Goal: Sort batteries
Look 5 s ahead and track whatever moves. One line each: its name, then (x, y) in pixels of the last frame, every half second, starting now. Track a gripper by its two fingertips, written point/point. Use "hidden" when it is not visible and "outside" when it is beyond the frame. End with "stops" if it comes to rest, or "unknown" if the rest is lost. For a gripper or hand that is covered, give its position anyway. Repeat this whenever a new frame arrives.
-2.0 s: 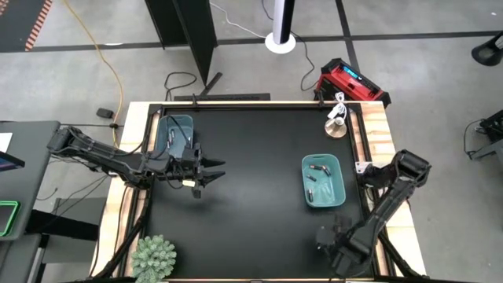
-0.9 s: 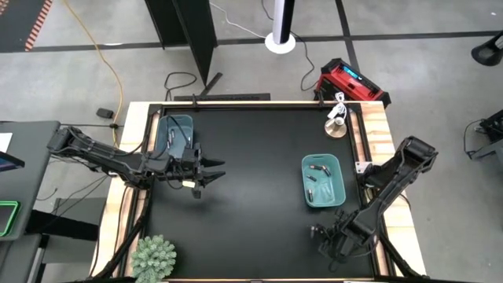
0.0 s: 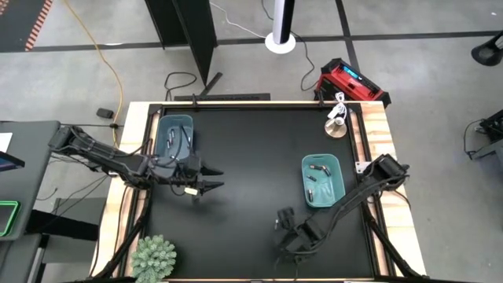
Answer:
black cylindrical battery: (277, 225) hidden hidden (266, 240) (266, 240) (274, 230) (289, 211) (304, 193) (310, 186) stops
left gripper: (225, 183)/(224, 173) (224, 184)/(224, 174) (224, 184)/(223, 174) (224, 184)/(223, 174) (224, 184)/(223, 174) (224, 183)/(223, 173) (224, 181)/(224, 171) (225, 179)/(224, 169) (220, 174)/(219, 163) (212, 166)/(211, 155) (204, 161)/(203, 156)
right gripper: (276, 227)/(279, 223) (261, 229)/(265, 225) (260, 234)/(264, 230) (263, 240)/(267, 236) (264, 242)/(267, 238) (273, 229)/(276, 224) (287, 208)/(289, 200) (302, 186)/(303, 176) (308, 177)/(310, 166) (310, 177)/(312, 166) (318, 177)/(318, 173)

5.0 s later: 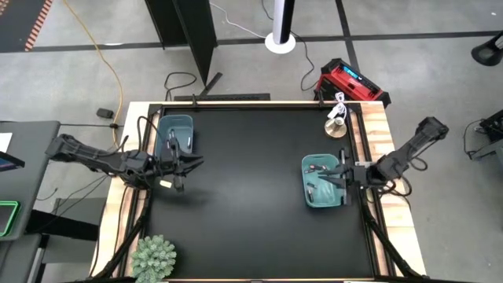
left gripper: (204, 161)/(203, 156) (205, 156)/(205, 155) (201, 156)/(201, 154) (198, 155)/(198, 154) stops
right gripper: (318, 177)/(318, 173) (316, 175)/(316, 173) (314, 172)/(314, 170) (311, 169)/(311, 168) stops

